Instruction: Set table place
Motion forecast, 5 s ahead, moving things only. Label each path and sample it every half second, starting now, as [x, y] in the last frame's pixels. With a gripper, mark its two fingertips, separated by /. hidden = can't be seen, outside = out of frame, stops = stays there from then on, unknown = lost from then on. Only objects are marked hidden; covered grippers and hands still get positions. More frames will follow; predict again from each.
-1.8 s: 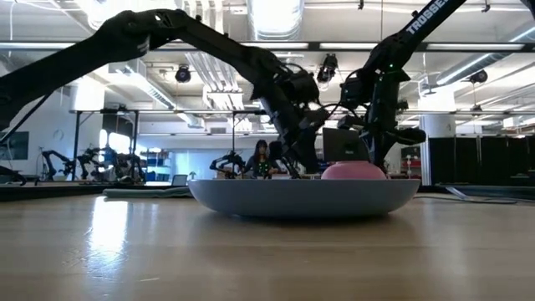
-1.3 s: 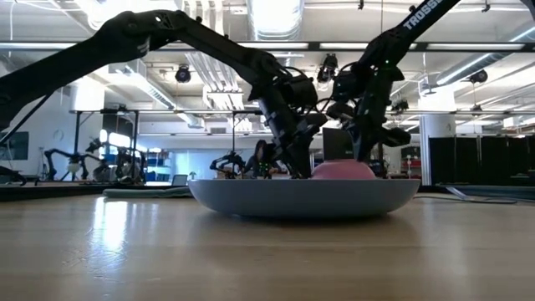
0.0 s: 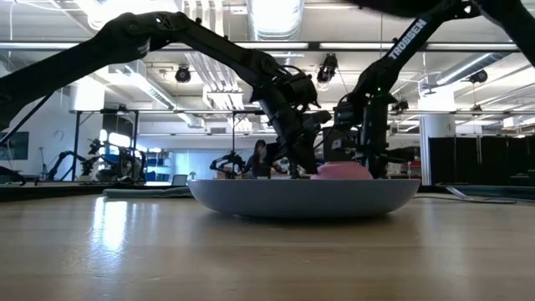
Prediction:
pink bowl: [343, 176] [335, 168] [332, 164] [329, 155] [326, 145] [322, 134] [308, 131] [296, 127] [295, 127] [293, 127] [304, 147]
robot's left gripper: [313, 174]/[313, 174] [304, 181]/[304, 181] [299, 178]/[299, 178] [300, 163]/[300, 163] [296, 160]/[296, 160] [294, 139]/[294, 139] [269, 140]/[269, 140] [251, 132]/[251, 132] [250, 131]/[250, 131] [243, 131]/[243, 131] [218, 145]/[218, 145]
robot's right gripper: [369, 187]/[369, 187] [346, 164]/[346, 164] [342, 160]/[342, 160] [337, 147]/[337, 147] [342, 145]/[343, 145] [340, 126]/[340, 126] [335, 121]/[335, 121] [329, 112]/[329, 112] [330, 108]/[330, 108] [333, 103]/[333, 103] [324, 86]/[324, 86]

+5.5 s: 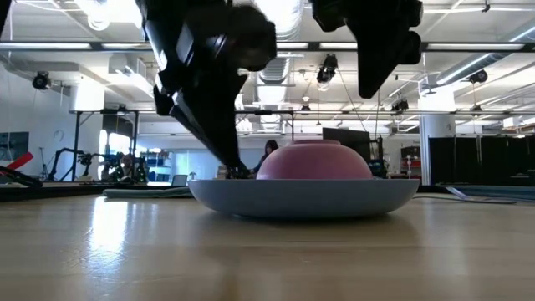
pink bowl: [314, 168] [314, 168] [311, 168] [287, 168] [262, 165] [248, 159] [252, 155] [256, 150] [258, 144] [257, 156] [255, 163]
robot's left gripper: [227, 165]/[227, 165] [233, 147]/[233, 147] [180, 147]/[180, 147] [173, 178]/[173, 178] [179, 195]/[179, 195] [182, 194]/[182, 194] [187, 188]/[187, 188] [193, 181]/[193, 181] [198, 162]/[198, 162] [185, 173]/[185, 173] [180, 173]/[180, 173]
robot's right gripper: [368, 98]/[368, 98] [342, 107]/[345, 109] [354, 154]/[354, 154] [333, 155]/[334, 155] [329, 176]/[329, 176] [321, 186]/[321, 186] [316, 177]/[317, 177] [331, 182]/[331, 182] stops

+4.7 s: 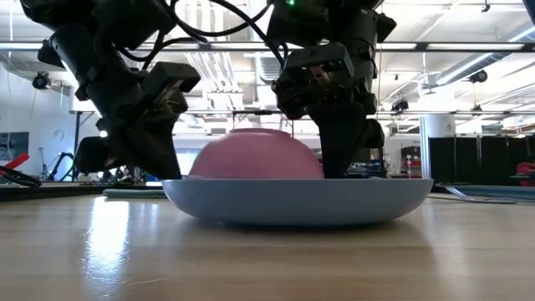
pink bowl: [256, 163] [255, 163] [249, 163] [236, 163] [217, 165] [208, 167] [208, 167] [214, 167] [222, 162] [209, 161] [190, 169]
gray plate: [298, 201] [297, 201] [286, 201] [266, 200] [238, 200] [225, 199] [221, 199] [222, 199] [228, 199] [215, 198] [191, 196]
robot's left gripper: [175, 181]/[175, 181] [188, 162]/[188, 162] [195, 161]/[195, 161] [212, 150]/[212, 150] [240, 110]/[240, 110] [198, 141]/[198, 141] [183, 154]/[183, 154] [174, 171]/[174, 171] [193, 185]/[193, 185] [219, 135]/[219, 135] [224, 107]/[224, 107]
robot's right gripper: [333, 180]/[333, 180] [332, 180]/[332, 180] [324, 179]/[324, 179] [329, 180]/[329, 180] [289, 162]/[289, 162] [298, 166]/[298, 166] [280, 150]/[281, 150] [288, 175]/[289, 175] [276, 175]/[277, 175] [271, 176]/[271, 177] [252, 164]/[252, 164]

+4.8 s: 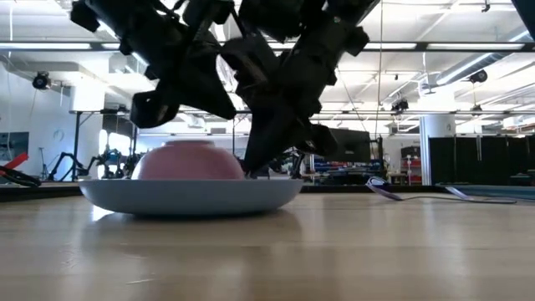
pink bowl: [189, 169] [191, 170] [189, 170] [199, 155] [197, 151] [200, 156] [190, 160] [189, 157] [201, 162] [215, 162] [229, 161]
gray plate: [191, 196] [190, 196] [188, 196] [206, 196] [211, 196] [227, 197] stops
robot's left gripper: [230, 114]/[230, 114] [185, 134]/[186, 134] [179, 150]/[179, 150] [179, 137]/[179, 137] [170, 145]/[170, 145] [161, 154]/[161, 154] [158, 149]/[158, 149] [157, 153]/[157, 153] [154, 154]/[154, 154] [181, 157]/[181, 157] [184, 156]/[184, 156]
robot's right gripper: [251, 169]/[251, 169] [257, 171]/[257, 171] [274, 186]/[274, 186] [285, 196]/[285, 196] [292, 200]/[292, 200] [280, 184]/[280, 184] [277, 178]/[277, 178] [272, 155]/[272, 155] [275, 156]/[275, 156] [284, 161]/[284, 161] [298, 166]/[298, 166]

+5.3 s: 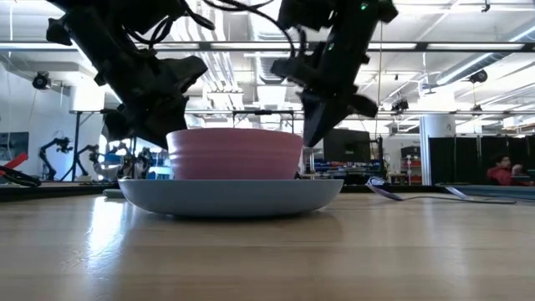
purple metallic spoon: [435, 197] [435, 197] [435, 197] [435, 197] [435, 197] [411, 193] [306, 123] [258, 67] [250, 53] stops
robot's left gripper: [191, 157]/[191, 157] [200, 104]/[200, 104] [198, 103]/[198, 103] [215, 73]/[215, 73] [215, 70]/[215, 70] [217, 77]/[217, 77] [214, 91]/[214, 91] [213, 96]/[213, 96] [216, 65]/[216, 65] [219, 57]/[220, 56] [218, 50]/[222, 50]
robot's right gripper: [309, 146]/[309, 146] [387, 154]/[387, 154] [417, 173]/[419, 172] [424, 186]/[425, 185] [422, 201]/[424, 199] [410, 199]/[410, 198] [294, 128]/[294, 129] [254, 68]/[255, 68] [248, 49]/[248, 49] [249, 58]/[249, 58] [251, 67]/[251, 67]

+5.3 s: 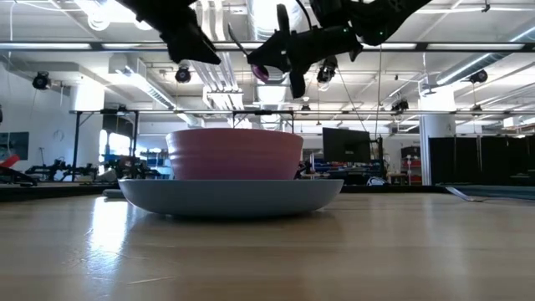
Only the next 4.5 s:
purple metallic spoon: [249, 56] [246, 54] [243, 48] [244, 57] [241, 63] [231, 51] [218, 31] [211, 80] [225, 114] [231, 128]
robot's left gripper: [215, 49]/[219, 59] [248, 42]/[251, 55] [251, 32]/[254, 42] [249, 41]/[249, 41] [244, 49]/[244, 49] [234, 26]/[234, 26] outside [210, 53]/[210, 53] [230, 98]/[230, 98] [213, 96]/[213, 96]
robot's right gripper: [249, 61]/[249, 61] [247, 55]/[248, 56] [245, 51]/[245, 51] [246, 53]/[246, 54] [249, 39]/[249, 40] [270, 49]/[270, 49] [273, 45]/[273, 46] [276, 36]/[276, 37] [287, 56]/[287, 57] [288, 54]/[289, 54]

